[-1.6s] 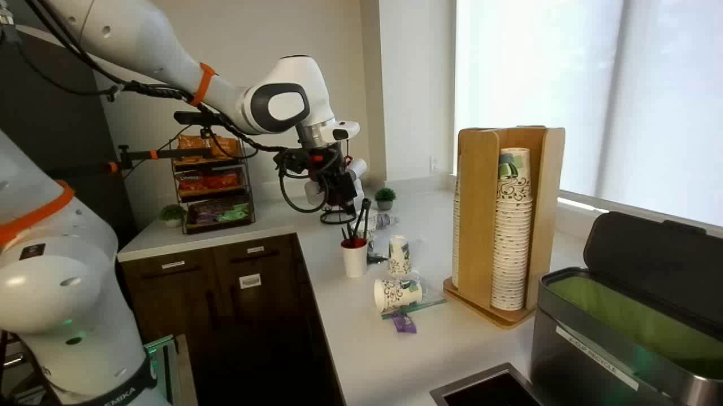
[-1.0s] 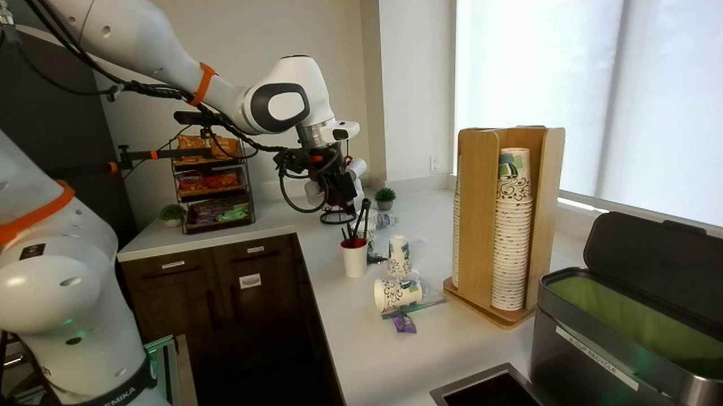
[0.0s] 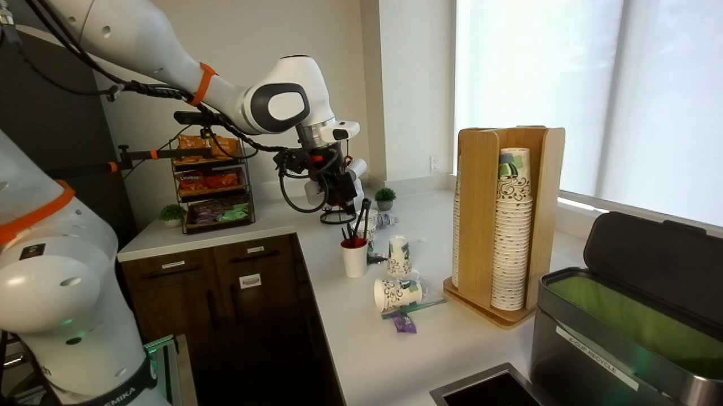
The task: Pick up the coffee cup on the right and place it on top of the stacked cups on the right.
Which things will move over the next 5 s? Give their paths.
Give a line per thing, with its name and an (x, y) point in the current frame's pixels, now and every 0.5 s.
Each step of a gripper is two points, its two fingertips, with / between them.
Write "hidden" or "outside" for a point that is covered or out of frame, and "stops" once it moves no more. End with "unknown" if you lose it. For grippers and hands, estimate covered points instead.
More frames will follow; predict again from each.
gripper: (352, 213)/(335, 205) (352, 213)/(335, 205) (376, 217)/(365, 204) (394, 231)/(384, 217) (396, 231)/(387, 217) (407, 263)/(407, 251) (408, 268)/(411, 258) (413, 284)/(409, 276) (413, 288)/(408, 279) (418, 287)/(413, 272) (418, 288)/(415, 273)

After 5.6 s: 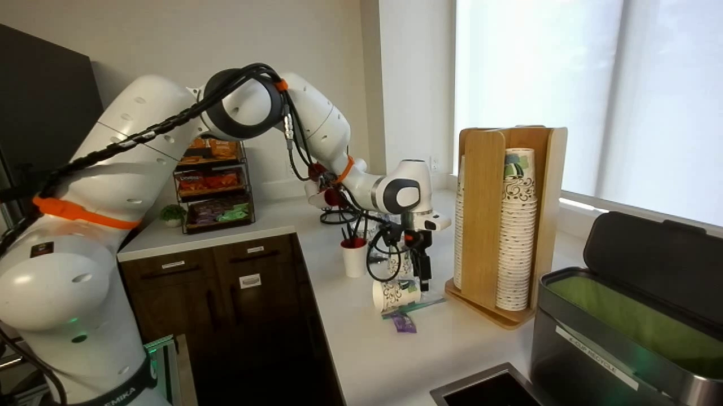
gripper: (425, 290)/(417, 277) (425, 291)/(417, 278) (425, 296)/(416, 280) (420, 302)/(411, 285) (418, 297)/(414, 278) (419, 303)/(420, 284) (414, 302)/(413, 284) (416, 299)/(414, 281) (410, 300)/(408, 282) (409, 301)/(407, 288) (424, 296)/(420, 284)

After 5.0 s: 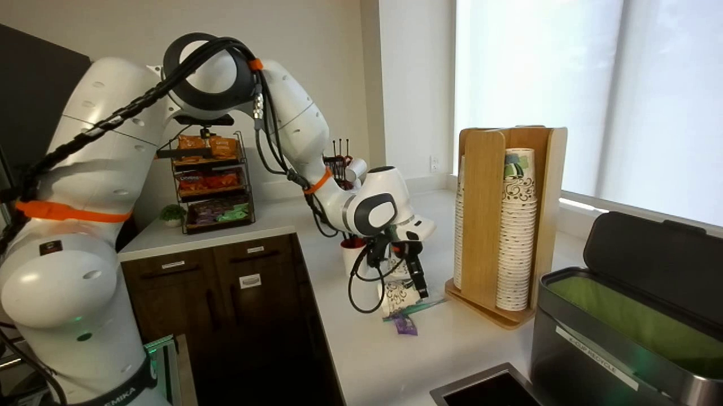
patterned paper coffee cup: (400, 295) (403, 276) (396, 262) (396, 261) (401, 223) (408, 144) (424, 109) (437, 79) (452, 81) (460, 88) (469, 97)
gripper: (424, 296)/(420, 284) (425, 272)/(418, 257) (416, 250)/(407, 235) (416, 248)/(408, 233) (418, 210)/(407, 196) (422, 123)/(409, 111) (438, 90)/(423, 77) (449, 53)/(433, 45) (465, 58)/(450, 52) (468, 64)/(453, 58) (480, 73)/(465, 68)

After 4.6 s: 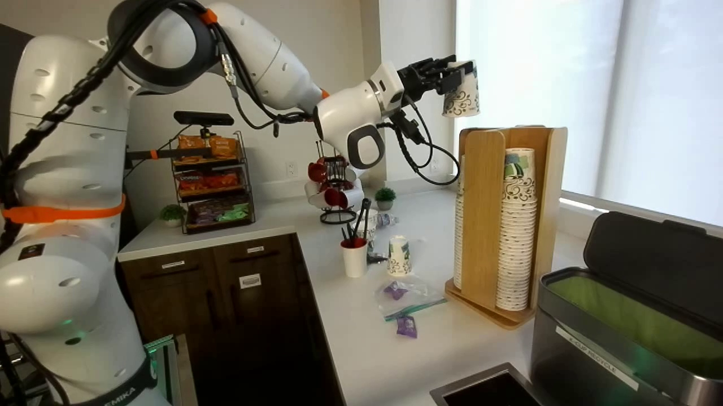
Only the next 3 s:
patterned paper coffee cup: (461, 89) (471, 99) (476, 104) (478, 113) hidden hidden hidden
gripper: (470, 66)/(455, 60) (482, 76)/(468, 71) (487, 82)/(473, 76) (488, 92)/(474, 85) (492, 98)/(479, 92) (491, 107)/(472, 97) (483, 93)/(463, 84)

